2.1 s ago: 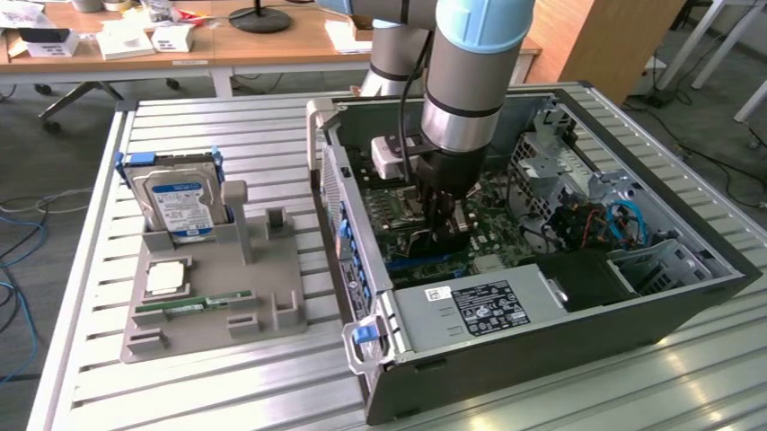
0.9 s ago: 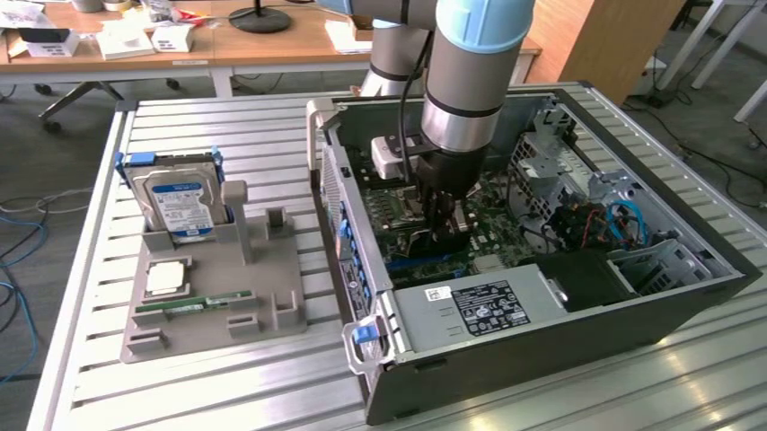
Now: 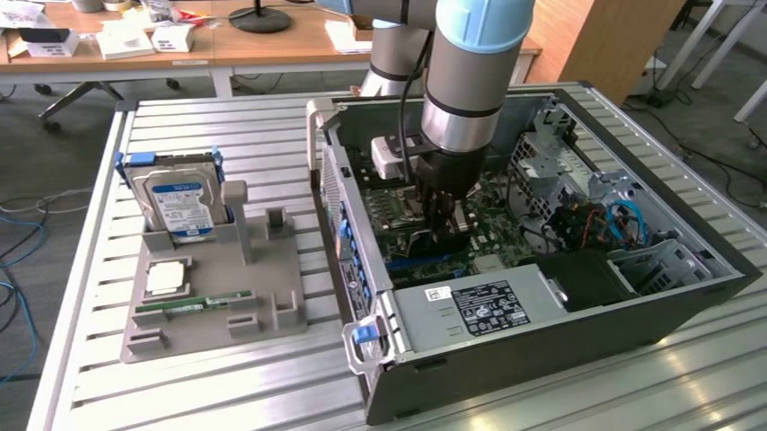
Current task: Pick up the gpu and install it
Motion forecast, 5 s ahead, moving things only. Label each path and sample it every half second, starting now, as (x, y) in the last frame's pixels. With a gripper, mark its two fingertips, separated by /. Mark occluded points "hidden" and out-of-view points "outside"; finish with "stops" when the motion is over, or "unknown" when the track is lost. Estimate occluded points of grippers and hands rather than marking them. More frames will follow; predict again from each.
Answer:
gripper: (429, 232)/(433, 242) (428, 230)/(434, 244) (428, 230)/(434, 243) (429, 226)/(435, 239) (430, 219)/(437, 233) (432, 212)/(439, 225) (434, 204)/(441, 218) (436, 200)/(442, 214) (437, 196)/(444, 209) (438, 191)/(445, 204) (439, 189)/(446, 203)

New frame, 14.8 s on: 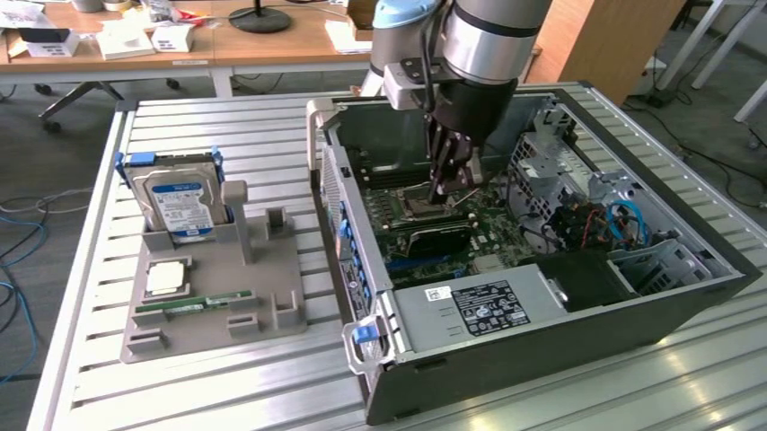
gripper: (435, 198)/(435, 199) (435, 199)/(435, 199) (433, 199)/(434, 199) (430, 198)/(430, 198) (429, 200)/(429, 201) (428, 202)/(428, 203) (427, 205)/(427, 205) (424, 208)/(424, 208) stops

